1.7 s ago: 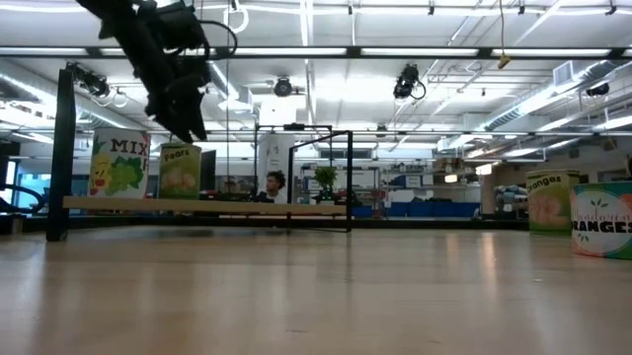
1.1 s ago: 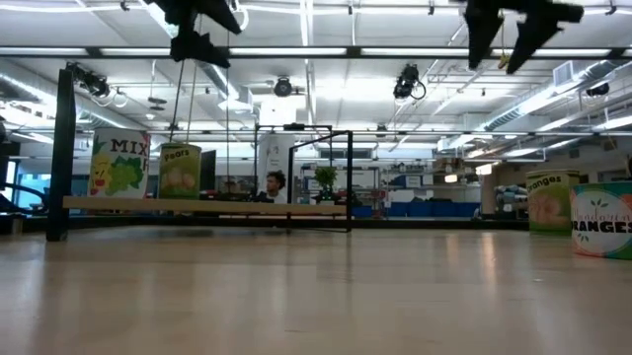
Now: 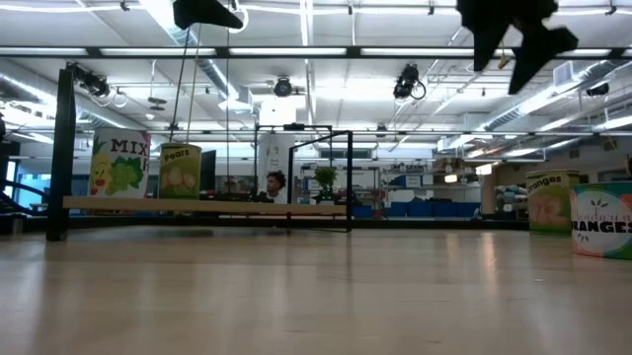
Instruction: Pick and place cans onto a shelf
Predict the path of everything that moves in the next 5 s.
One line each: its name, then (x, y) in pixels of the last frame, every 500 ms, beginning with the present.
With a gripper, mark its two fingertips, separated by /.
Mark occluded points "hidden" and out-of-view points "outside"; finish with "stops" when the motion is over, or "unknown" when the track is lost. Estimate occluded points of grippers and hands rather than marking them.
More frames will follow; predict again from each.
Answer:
green pears can: hidden hidden hidden hidden hidden hidden hidden hidden hidden (279, 163) (247, 192)
robot's left gripper: (242, 25)/outside (230, 27)/outside (227, 17)/outside (230, 16)/outside (227, 14)/outside (224, 16)/outside (224, 16)/outside (224, 17)/outside outside outside outside
robot's right gripper: (478, 73)/(512, 94) outside outside outside outside outside outside outside (455, 76)/(378, 92) (252, 149)/(250, 159) (237, 158)/(235, 165)

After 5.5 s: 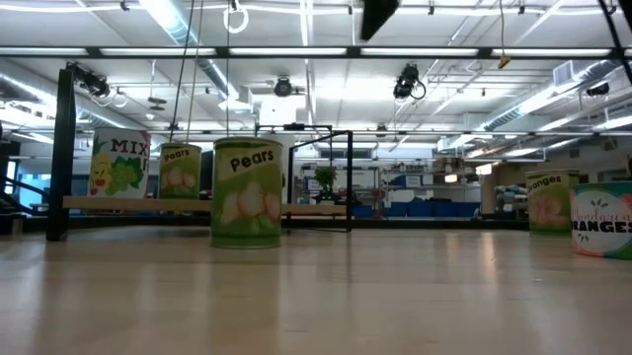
green pears can: (247, 192) (247, 192) (247, 192) (247, 192) (247, 192) (247, 192) (249, 193) (251, 193) (256, 175) (243, 137) (209, 138)
robot's left gripper: outside (263, 1)/outside outside (252, 15)/outside (224, 91)/(219, 61) (244, 129)/(232, 104) (240, 156)/(226, 140) (261, 174)/(254, 161) (266, 180)/(268, 163) (256, 107)/(263, 90) (207, 143)/(213, 136)
robot's right gripper: (378, 6)/(365, 39) outside outside outside/(459, 1) outside/(451, 18) outside/(448, 16) outside/(449, 15) outside/(450, 15) outside/(450, 15) outside/(450, 15) outside/(447, 13)

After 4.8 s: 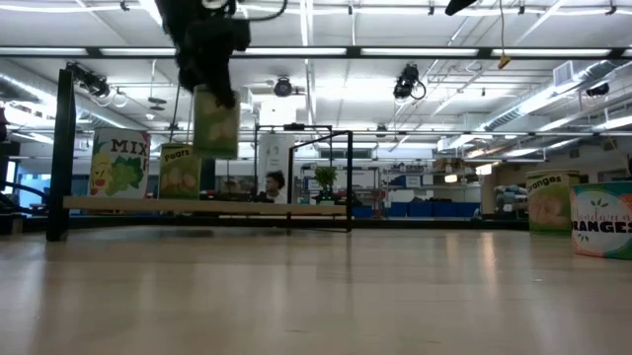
green pears can: (216, 122) (199, 161) stops
short mandarin oranges can: (609, 220) (609, 220) (609, 220) (609, 220) (609, 220) (609, 220) (609, 220) (609, 220) (611, 220) (594, 202) (471, 114)
robot's left gripper: (222, 117)/(231, 107) (210, 151)/(214, 144) (207, 153)/(211, 145) (209, 154)/(214, 145) (205, 155)/(210, 146) (204, 132)/(216, 118) (251, 30)/outside outside outside outside outside
robot's right gripper: outside/(448, 14) outside/(444, 12) outside/(436, 10) outside/(435, 9) outside/(435, 9) outside/(436, 7) outside/(442, 17) (590, 113)/(519, 135) outside/(562, 189) outside/(605, 227) (506, 110)/(459, 130)

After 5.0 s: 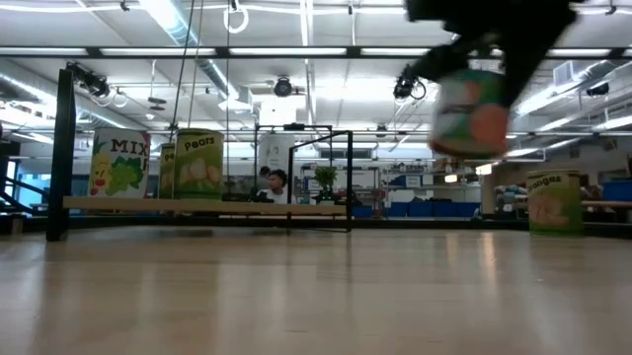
short mandarin oranges can: (471, 114) (334, 110) (283, 157) (276, 170) (274, 172) (273, 184) (273, 186) (270, 186) (270, 186) (262, 187) (273, 188)
robot's right gripper: (506, 110)/(459, 130) (346, 99)/(321, 104) (287, 166)/(282, 160) (272, 167)/(287, 172) (271, 165)/(286, 171) (265, 162)/(278, 165) (294, 151)/(299, 154) (289, 171)/(291, 171) (268, 163)/(268, 163) (288, 165)/(288, 165) (309, 89)/(309, 89)

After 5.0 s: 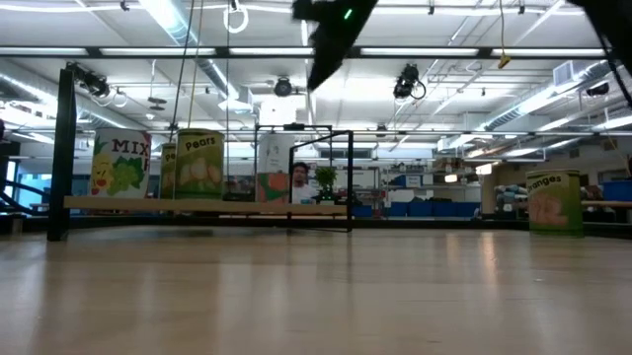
short mandarin oranges can: (273, 188) (270, 188) (266, 188) (257, 188) (250, 187) (248, 187) (246, 187) (244, 187) (252, 187) (252, 187) (236, 187)
robot's left gripper: outside (245, 76)/(264, 66) (283, 170)/(284, 170) (272, 175)/(273, 175) (244, 176)/(244, 176) (264, 173)/(264, 173) (246, 175)/(247, 175) (238, 172)/(239, 172) (261, 173)/(261, 173) (277, 174)/(278, 174) (254, 176)/(254, 176)
robot's right gripper: (309, 89)/(309, 89) outside outside outside stops

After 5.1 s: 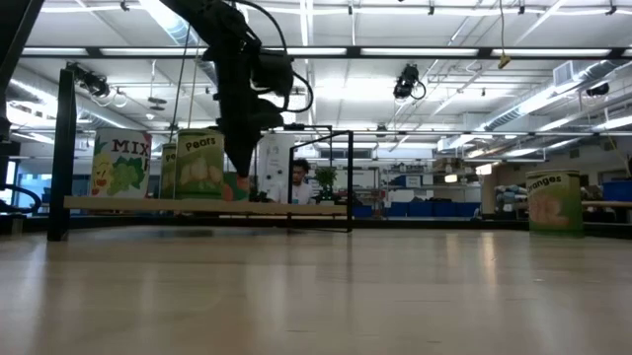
short mandarin oranges can: (232, 186) (232, 186) (233, 186) (252, 187) (255, 187) (244, 187) (217, 185) (217, 185) (216, 185) (251, 186) (254, 186)
robot's left gripper: (246, 175)/(246, 175) (233, 164)/(233, 164) (232, 179)/(233, 179) (261, 178)/(262, 178) (280, 156)/(281, 156) (263, 178)/(263, 178) (246, 159)/(246, 159) (212, 160)/(213, 160) (210, 177)/(210, 177) (255, 173)/(255, 173) (280, 159)/(280, 159)

